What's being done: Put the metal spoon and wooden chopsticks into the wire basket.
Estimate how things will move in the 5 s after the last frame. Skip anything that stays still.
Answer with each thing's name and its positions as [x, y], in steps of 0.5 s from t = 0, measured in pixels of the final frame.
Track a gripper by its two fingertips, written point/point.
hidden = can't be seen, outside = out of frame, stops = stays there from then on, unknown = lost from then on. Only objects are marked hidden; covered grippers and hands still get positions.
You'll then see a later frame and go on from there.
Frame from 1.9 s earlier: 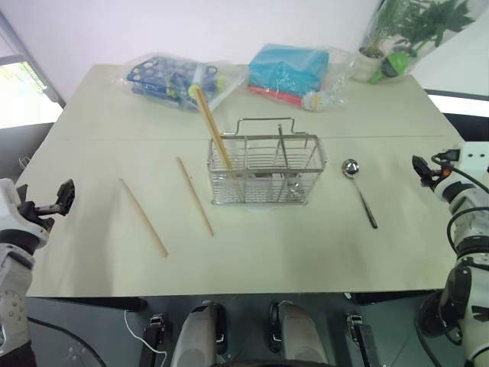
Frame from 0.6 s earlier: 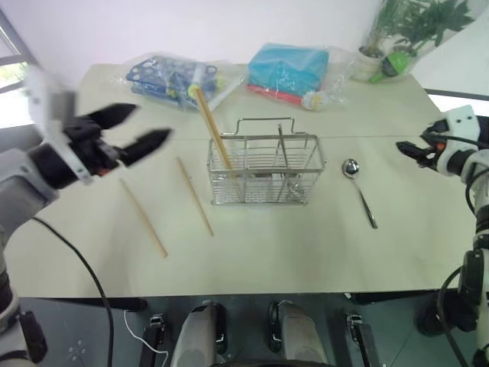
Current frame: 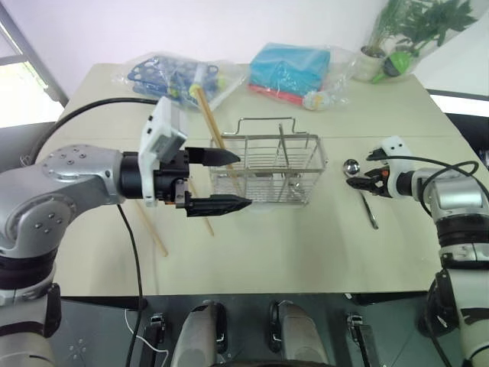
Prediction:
metal spoon: [360, 192] [360, 192] [361, 189] [348, 77] [303, 93] [301, 148] [297, 171] [302, 171] stops
wooden chopstick: [144, 218] [144, 218] [144, 218] [144, 218] [144, 218] [144, 218] [144, 218] [149, 215] [151, 215] [150, 214] [135, 207]
left gripper: [241, 159]/[252, 202] [242, 152]/[253, 194] [244, 154]/[253, 198] [235, 135]/[248, 175] [234, 128]/[248, 167] [224, 104]/[244, 142] [147, 90]/[176, 100] [107, 150]/[136, 143] [114, 182]/[140, 173] [123, 184]/[136, 180] [110, 175]/[116, 173]
right gripper: [366, 158]/[346, 181] [362, 166]/[344, 186] [355, 177]/[350, 180] [348, 62]/[345, 65] [300, 80]/[296, 83] [325, 79]/[311, 82] [348, 73]/[349, 99] [327, 124]/[334, 160] [323, 141]/[327, 177] [326, 138]/[327, 174] [328, 132]/[326, 168]

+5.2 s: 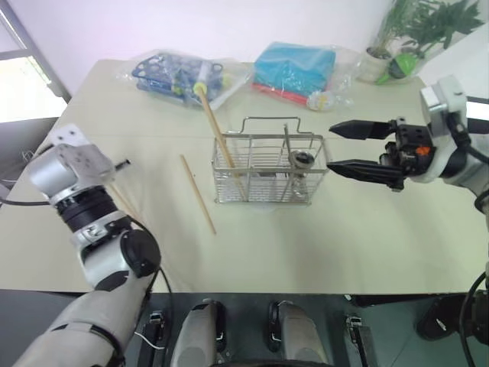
wooden chopstick: [125, 203] [66, 67] [210, 60] [238, 93] [229, 141] [231, 140] [228, 141] [229, 141] [231, 141] stops
wooden chopstick: [200, 194] [200, 194] [200, 194] [200, 194] [200, 194] [200, 194] [200, 194] [201, 181] [200, 117] [210, 71] [254, 102]
left gripper: [99, 170]/[105, 167] [19, 0]/[24, 0] [199, 6]/[204, 6] [234, 24]/[247, 24] [191, 26]/[230, 19] [107, 100]/[138, 93] [171, 169]/[191, 164] [183, 151]/[189, 150] [175, 67]/[180, 67] [186, 11]/[191, 12] [248, 51]/[261, 55]
right gripper: [329, 129]/[326, 164] [342, 122]/[335, 151] [360, 109]/[349, 137] [368, 106]/[355, 135] [364, 105]/[352, 134] [355, 111]/[347, 141] [349, 114]/[341, 145] [349, 118]/[341, 148] [351, 124]/[344, 154] [353, 127]/[347, 157] [359, 119]/[351, 149]

